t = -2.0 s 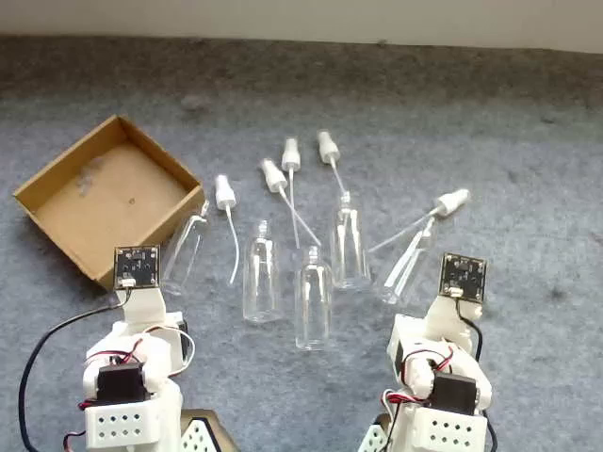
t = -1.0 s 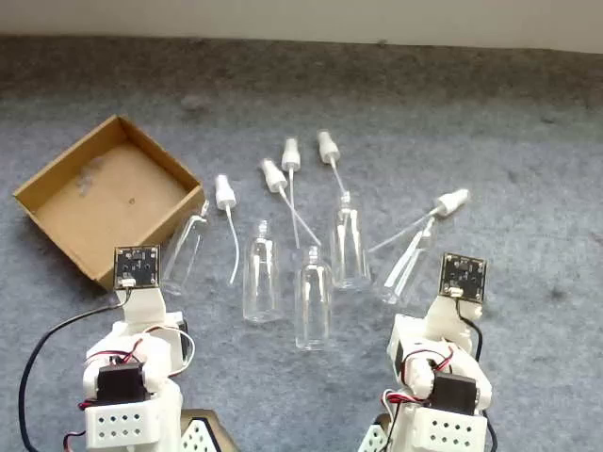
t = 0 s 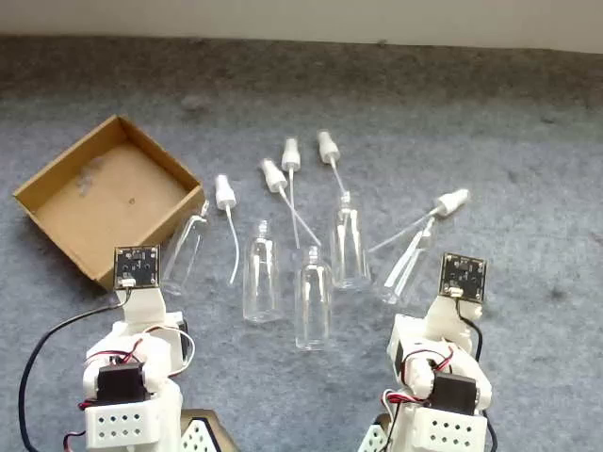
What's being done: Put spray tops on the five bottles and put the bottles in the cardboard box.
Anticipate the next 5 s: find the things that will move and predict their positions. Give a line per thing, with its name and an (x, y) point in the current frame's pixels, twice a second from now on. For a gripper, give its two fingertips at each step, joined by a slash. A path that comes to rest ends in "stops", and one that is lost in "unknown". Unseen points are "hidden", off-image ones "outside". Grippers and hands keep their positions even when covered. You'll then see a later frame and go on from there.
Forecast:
clear plastic bottle: (186, 250) (186, 250) (186, 250) (186, 250) (186, 250) (186, 250) (186, 250) (188, 251) (191, 253) (196, 257) (205, 272)
left gripper: (154, 320)/(161, 320) (154, 320)/(161, 320) (152, 310)/(160, 310) (148, 296)/(161, 297) (142, 282)/(162, 285) (164, 261)/(224, 276) (164, 239)/(221, 254) (167, 244)/(219, 259) (169, 249)/(216, 263) (175, 257)/(217, 271) (185, 274)/(226, 288)
right gripper: (426, 325)/(433, 327) (447, 329)/(455, 331) (455, 332)/(463, 335) stops

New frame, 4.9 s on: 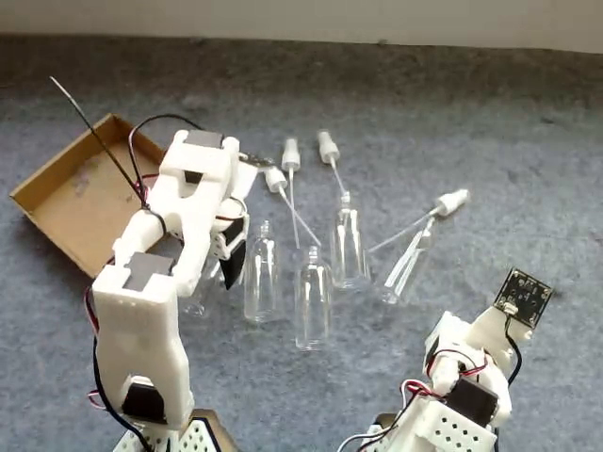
clear plastic bottle: (207, 272) (198, 270) (200, 274) (202, 277) (200, 275) (199, 273) (200, 270) (204, 266) (208, 261) (207, 257) (204, 256)
left gripper: (187, 274)/(228, 289) (177, 272)/(219, 286) (174, 271)/(225, 288) (174, 270)/(230, 289) (174, 270)/(227, 287) (175, 269)/(223, 286) (177, 268)/(223, 283) (183, 263)/(230, 279) (187, 259)/(234, 275) (187, 253)/(233, 269) (185, 253)/(231, 268)

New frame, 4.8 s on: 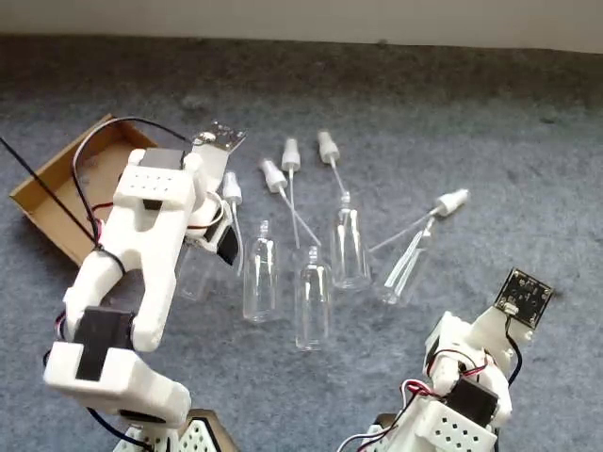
clear plastic bottle: (204, 255) (202, 258) (200, 246) (195, 254) (199, 251) (206, 243) (213, 235) stops
left gripper: (186, 250)/(232, 266) (183, 256)/(229, 272) (181, 237)/(231, 253) (174, 244)/(228, 260) (177, 238)/(234, 253) (183, 227)/(243, 239) (189, 216)/(252, 225) stops
right gripper: (456, 332)/(464, 336) (456, 332)/(464, 336) (456, 332)/(464, 336) (456, 332)/(464, 336) (456, 332)/(464, 336) (456, 332)/(464, 336) (456, 332)/(464, 336) (456, 324)/(463, 327) (455, 315)/(463, 316) (461, 318)/(468, 319) (467, 321)/(474, 321)

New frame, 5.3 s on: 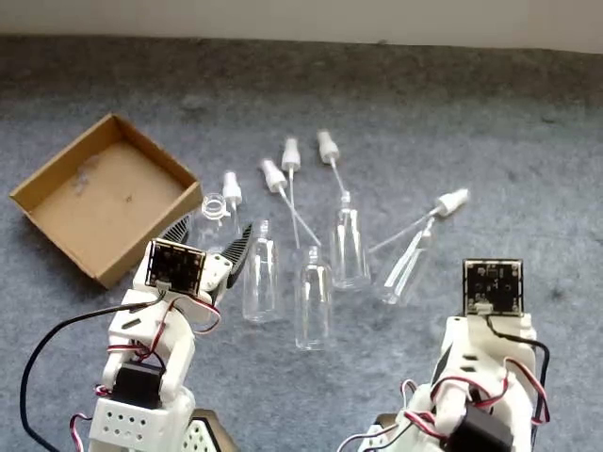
clear plastic bottle: (350, 245) (350, 245) (350, 245) (350, 245) (350, 245) (350, 245) (350, 245) (350, 245) (350, 245) (352, 247) (360, 252)
right gripper: (470, 323)/(478, 323) (482, 286)/(490, 286) (478, 250)/(485, 250) (468, 224)/(477, 224) (430, 193)/(444, 191) (369, 155)/(392, 151) (332, 149)/(361, 143) (321, 155)/(351, 147) (321, 157)/(345, 150) (333, 152)/(353, 146) (363, 135)/(383, 131)

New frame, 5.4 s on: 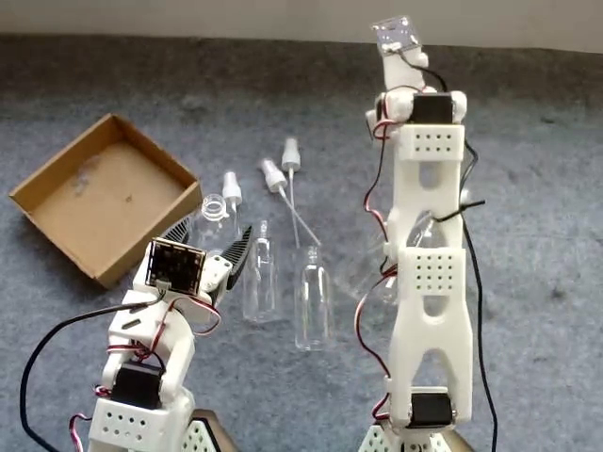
clear plastic bottle: (213, 235) (213, 235) (214, 236) (214, 236) (214, 236) (215, 236) (217, 236) (269, 258) (296, 266) stops
white spray top with tube: hidden (396, 99) (450, 81) (538, 62) (571, 76) (546, 128) (509, 188) (477, 202) (437, 170) (402, 131) (355, 114)
clear plastic bottle: (366, 256) (353, 235) (359, 239) stops
left gripper: (189, 216)/(253, 225) (189, 216)/(253, 225) (190, 216)/(253, 225) (190, 217)/(253, 225) (190, 217)/(253, 225) (193, 216)/(255, 226) (195, 216)/(256, 227) (251, 228)/(308, 255) (281, 237)/(334, 270) (274, 238)/(337, 263) (272, 238)/(335, 264)
right gripper: (386, 122)/(407, 119) (384, 90)/(408, 88) (438, 70)/(465, 69) (523, 52)/(560, 55) (554, 64)/(597, 71) (531, 115)/(569, 121) (498, 173)/(529, 177) (463, 190)/(495, 192) (423, 161)/(455, 161) (386, 124)/(419, 120) (338, 107)/(371, 95)

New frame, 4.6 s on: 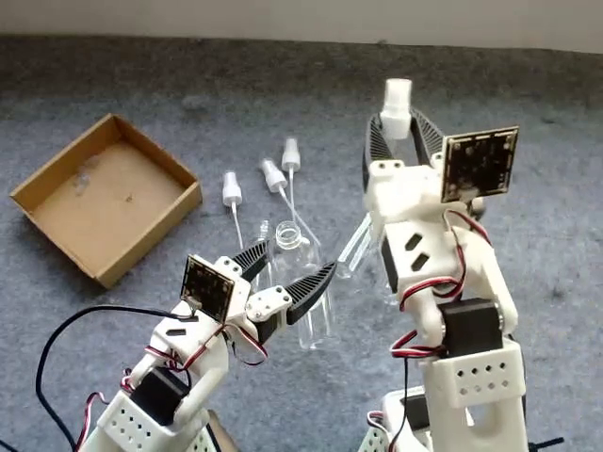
clear plastic bottle: (296, 263) (301, 268) (321, 283) (327, 290) (324, 293) (322, 297) (320, 299) (320, 299) (322, 299) (320, 296) (316, 291)
white spray top with tube: (395, 123) (368, 108) (416, 96) (408, 137) (386, 150) (364, 162) (350, 175) (371, 191) (361, 208) (356, 222) (355, 233)
left gripper: (271, 238)/(336, 261) (280, 240)/(340, 269) (313, 248)/(360, 290) (323, 256)/(368, 300) (321, 260)/(365, 304) (319, 263)/(362, 307) (318, 266)/(360, 310) (319, 266)/(363, 309) (319, 266)/(362, 310) (318, 263)/(361, 306) (316, 258)/(360, 300)
right gripper: (379, 117)/(412, 111) (350, 101)/(386, 89) (397, 85)/(442, 75) (391, 127)/(431, 119) (369, 140)/(406, 131) (347, 154)/(382, 144) (334, 168)/(367, 156) (353, 183)/(391, 171) (344, 199)/(379, 188) (353, 203)/(390, 192) (374, 199)/(417, 187)

